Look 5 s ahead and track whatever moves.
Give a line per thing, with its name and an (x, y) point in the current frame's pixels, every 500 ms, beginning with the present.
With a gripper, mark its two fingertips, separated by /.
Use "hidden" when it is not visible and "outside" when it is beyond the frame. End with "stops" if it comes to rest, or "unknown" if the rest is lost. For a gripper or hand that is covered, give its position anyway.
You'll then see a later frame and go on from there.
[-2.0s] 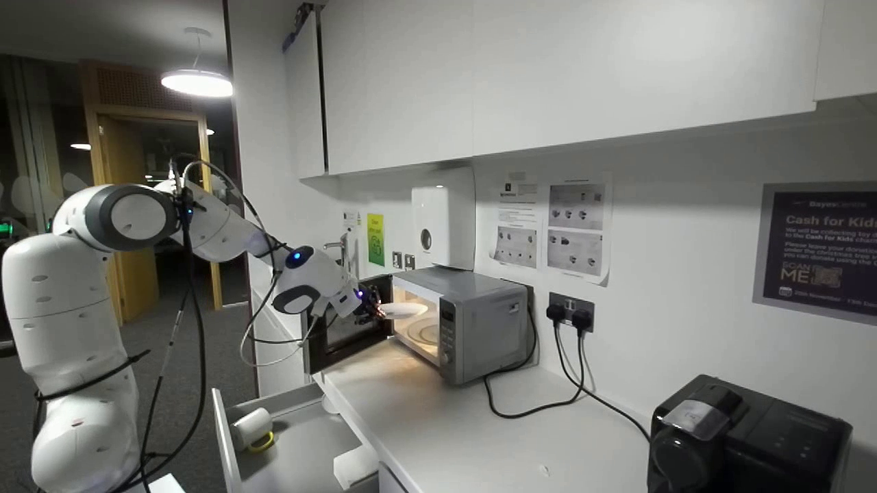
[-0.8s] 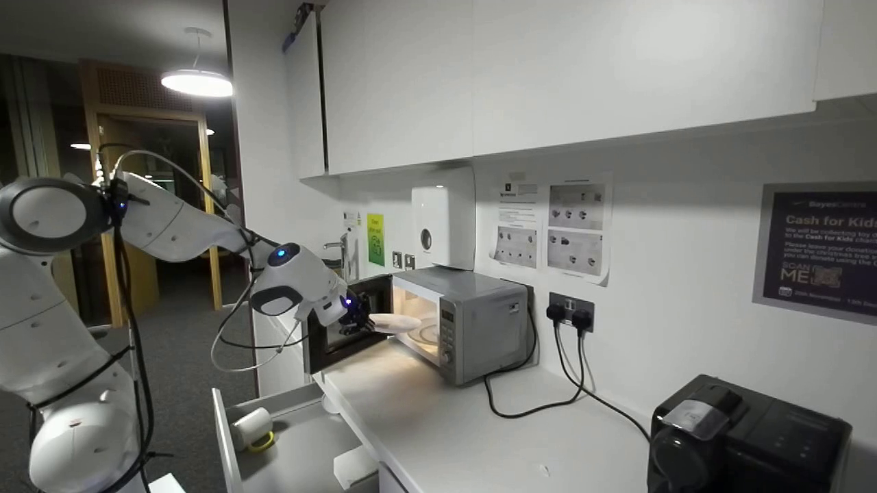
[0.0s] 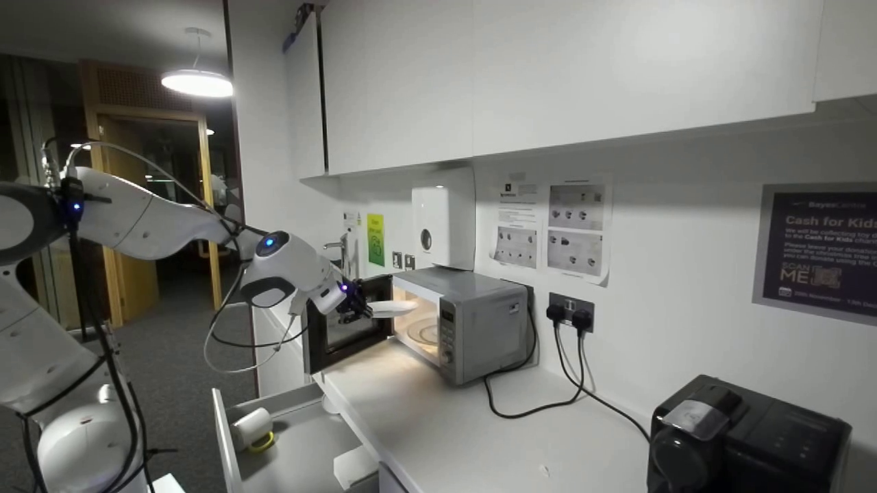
white plate: (389, 308) (389, 309) (394, 314) (401, 319) (404, 317) (407, 317) (406, 320) (405, 321) stops
gripper: (372, 315)/(372, 314) (371, 315)/(371, 314) (376, 322)/(376, 321) (379, 327)/(380, 326) (382, 327)/(382, 326) (388, 326)/(389, 325) (385, 333)/(386, 331) (386, 337)/(386, 335) (386, 337)/(386, 336) (386, 337)/(386, 336) (387, 344)/(387, 343)

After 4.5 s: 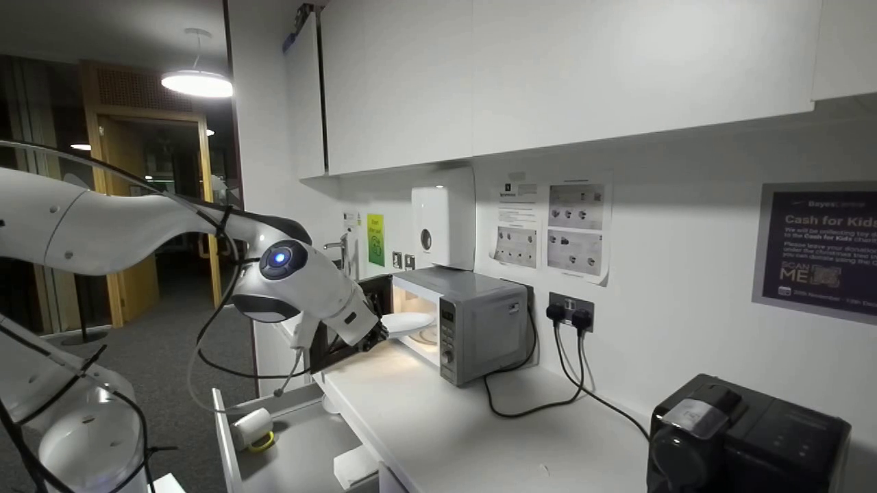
gripper: (386, 337)/(386, 336) (387, 345)/(387, 344) (388, 346)/(388, 345) (393, 350)/(393, 348) (397, 354)/(397, 352) (401, 360)/(400, 358) (403, 369)/(403, 367) (412, 379)/(411, 378) (418, 387)/(418, 385) stops

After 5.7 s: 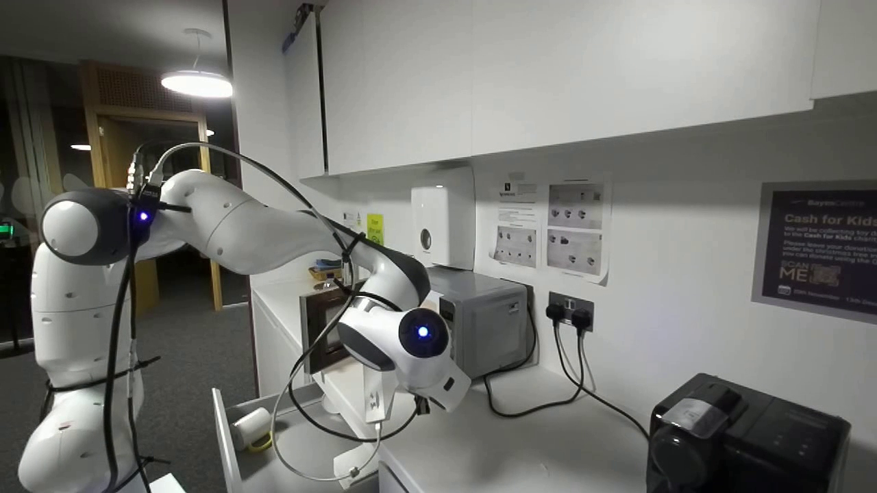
gripper: (419, 394)/(418, 393) (418, 403)/(418, 402) (419, 410)/(419, 408) (421, 417)/(421, 416) (429, 422)/(429, 420) (438, 431)/(438, 430) stops

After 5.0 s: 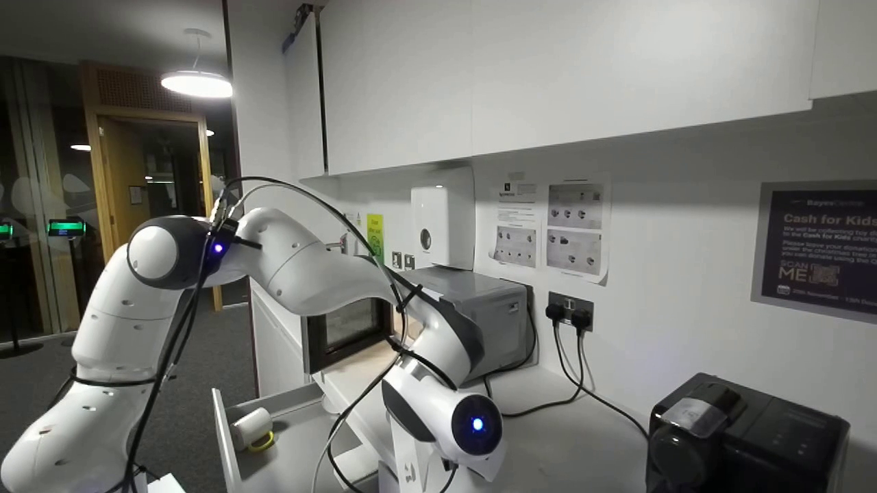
gripper: (438, 438)/(437, 436) (439, 442)/(438, 441) (446, 445)/(446, 444) (457, 454)/(456, 453) (465, 461)/(464, 460) (466, 463)/(465, 461) (466, 463)/(465, 462) (465, 463)/(465, 462) (468, 469)/(464, 451) (478, 477)/(468, 433) (479, 480)/(468, 431)

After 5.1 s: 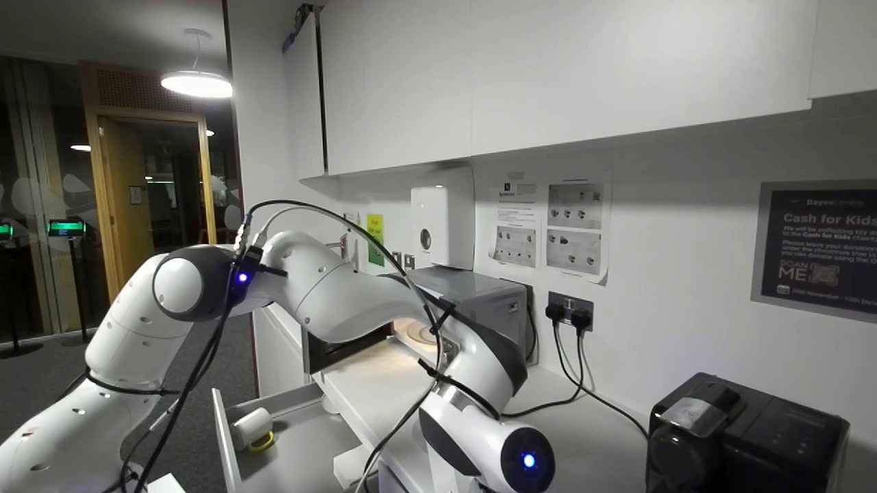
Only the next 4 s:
gripper: (479, 480)/(468, 431) (480, 477)/(468, 428) (484, 462)/(470, 414) (481, 437)/(465, 393) (462, 413)/(443, 373) (435, 395)/(414, 361) (419, 386)/(395, 357) (418, 389)/(389, 367) (417, 392)/(388, 373)

